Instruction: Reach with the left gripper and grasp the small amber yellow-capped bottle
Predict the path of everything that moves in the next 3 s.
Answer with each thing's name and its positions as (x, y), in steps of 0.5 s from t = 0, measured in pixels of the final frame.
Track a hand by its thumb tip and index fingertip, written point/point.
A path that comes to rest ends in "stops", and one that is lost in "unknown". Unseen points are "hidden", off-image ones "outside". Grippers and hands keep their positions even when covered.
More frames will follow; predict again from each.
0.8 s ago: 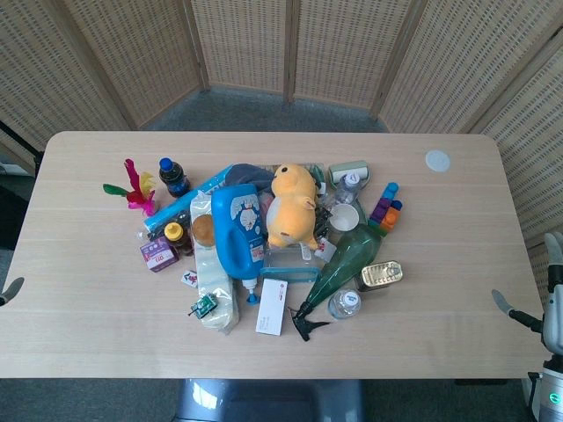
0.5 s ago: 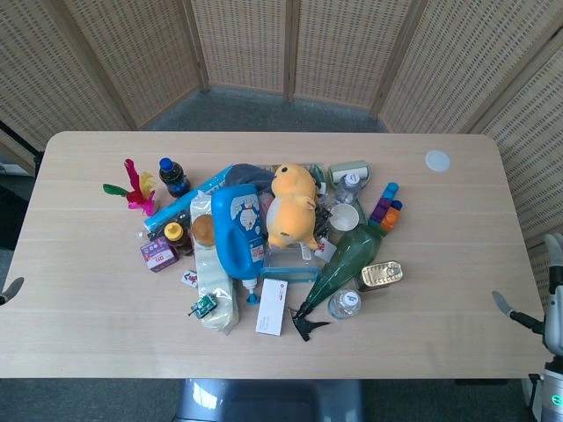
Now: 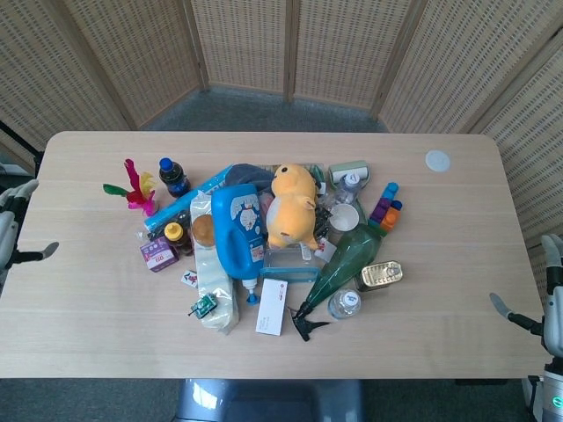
left robot hand: (57, 244)/(37, 182) (99, 237)/(100, 179) (138, 234)/(157, 182) (163, 248)/(189, 206) (177, 249)/(206, 207) (175, 249)/(196, 216) (172, 245)/(186, 220)
right robot hand: (491, 294)/(545, 236) (496, 294)/(551, 236) (500, 294)/(557, 237) (503, 294)/(560, 238) stops

